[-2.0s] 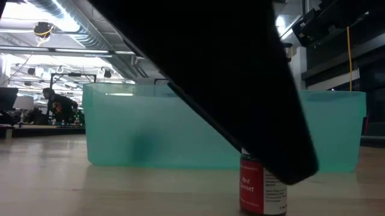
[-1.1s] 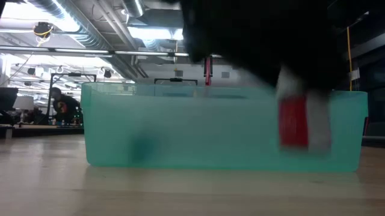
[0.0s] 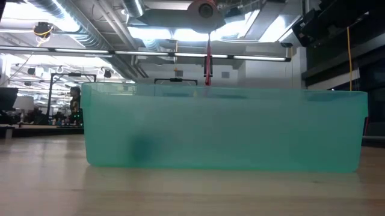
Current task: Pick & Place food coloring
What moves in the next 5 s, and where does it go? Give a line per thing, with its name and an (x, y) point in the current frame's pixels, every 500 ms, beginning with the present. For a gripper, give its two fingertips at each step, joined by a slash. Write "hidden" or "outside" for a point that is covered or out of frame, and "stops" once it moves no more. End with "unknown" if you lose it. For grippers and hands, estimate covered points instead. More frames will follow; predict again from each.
red food coloring bottle: hidden (214, 26) (207, 80) hidden hidden hidden hidden hidden hidden hidden hidden
robot's left gripper: outside (214, 12)/(217, 8) (212, 88)/(215, 86) (209, 109)/(212, 108) (194, 130)/(196, 130) (189, 133)/(194, 133) (190, 111)/(198, 110) (162, 39)/(171, 34) (117, 37)/(124, 38) (106, 76)/(111, 76) (103, 94)/(109, 93)
robot's right gripper: (319, 20)/(303, 31) (319, 20)/(303, 31) (319, 20)/(302, 31) (319, 20)/(302, 31) (319, 20)/(302, 31) (318, 21)/(302, 31) (319, 22)/(302, 31) (311, 28)/(296, 36) (288, 11)/(278, 18) (273, 14)/(268, 19) (271, 18)/(267, 22)

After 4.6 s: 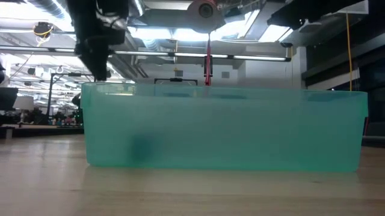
blue-labelled food coloring bottle: hidden hidden hidden hidden hidden hidden (137, 68) (129, 23) hidden hidden (203, 34)
robot's left gripper: (102, 82)/(106, 82) (107, 97)/(114, 95) (110, 122)/(116, 123) (110, 130)/(116, 132) (110, 131)/(114, 132) (113, 129)/(114, 129) (138, 70)/(140, 68) (132, 25)/(132, 21) outside outside (203, 31)/(204, 25)

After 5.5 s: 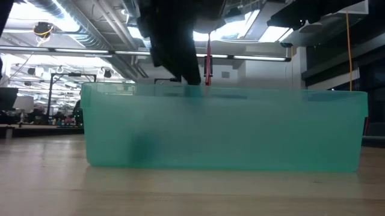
blue-labelled food coloring bottle: (193, 89) (191, 128) hidden hidden hidden hidden hidden hidden hidden hidden hidden
robot's left gripper: (195, 87)/(196, 83) (191, 117)/(192, 116) (179, 131)/(180, 131) (177, 130)/(178, 129) (178, 69)/(176, 65) (190, 19)/(191, 16) (208, 18)/(206, 13) (173, 65)/(170, 62) (159, 99)/(160, 98) (156, 112)/(158, 112) (154, 127)/(157, 127)
robot's right gripper: (271, 19)/(267, 23) (272, 22)/(269, 27) (273, 24)/(269, 28) (273, 24)/(269, 28) (273, 24)/(269, 28) (273, 24)/(269, 28) (272, 25)/(269, 29) (272, 26)/(269, 30) (270, 34)/(270, 35) stops

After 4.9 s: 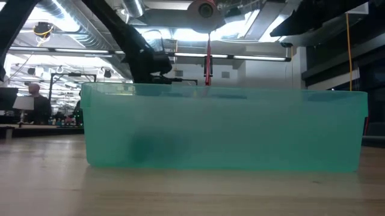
dark food coloring bottle: hidden hidden hidden hidden hidden (162, 41) (158, 16) hidden (195, 3) (192, 71) (178, 112)
robot's left gripper: (155, 123)/(157, 124) (156, 129)/(159, 130) (156, 129)/(158, 129) (156, 129)/(157, 129) (162, 100)/(163, 99) (164, 39)/(165, 37) (158, 0)/outside outside outside (192, 64)/(193, 60) (177, 117)/(177, 116)
robot's right gripper: (272, 31)/(270, 34) (273, 31)/(270, 34) (273, 31)/(270, 34) (273, 32)/(271, 35) (274, 33)/(271, 36) (274, 33)/(271, 36) (274, 33)/(271, 36) (274, 32)/(271, 36) (274, 33)/(271, 36) (274, 33)/(271, 36) (277, 39)/(274, 42)

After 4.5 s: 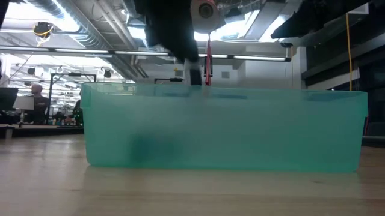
dark food coloring bottle: (192, 71) (178, 112) (167, 146) stops
robot's left gripper: (192, 64)/(193, 60) (177, 117)/(177, 116) (168, 133)/(168, 133) (175, 99)/(174, 93) (208, 34)/(209, 32) (209, 54)/(210, 53) (213, 16)/(215, 13) outside outside (148, 12)/(148, 10) (117, 4)/(117, 3)
robot's right gripper: (274, 33)/(271, 36) (277, 39)/(274, 42) (277, 39)/(274, 42) (277, 39)/(274, 42) (277, 39)/(274, 42) (277, 38)/(274, 41) (275, 44)/(271, 48) (267, 87)/(264, 89) (255, 89)/(251, 89) (258, 91)/(255, 92) (255, 89)/(253, 91)

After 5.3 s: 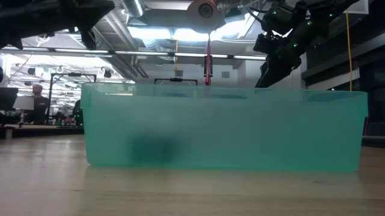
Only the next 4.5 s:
dark food coloring bottle: hidden hidden hidden hidden hidden hidden (238, 31) (230, 45) (218, 73) hidden
robot's left gripper: (115, 5)/(115, 4) outside (124, 3)/(124, 2) (124, 3)/(124, 2) (124, 3)/(124, 2) (125, 3)/(124, 2) (125, 5)/(125, 4) (128, 10)/(127, 9) (128, 14)/(128, 13) (127, 19)/(127, 18)
robot's right gripper: (256, 90)/(254, 91) (257, 91)/(254, 92) (259, 118)/(256, 117) (252, 132)/(250, 130) (252, 135)/(250, 133) (252, 122)/(252, 122) (243, 46)/(241, 48) (233, 44)/(229, 46) (218, 70)/(212, 72) (204, 104)/(198, 104)

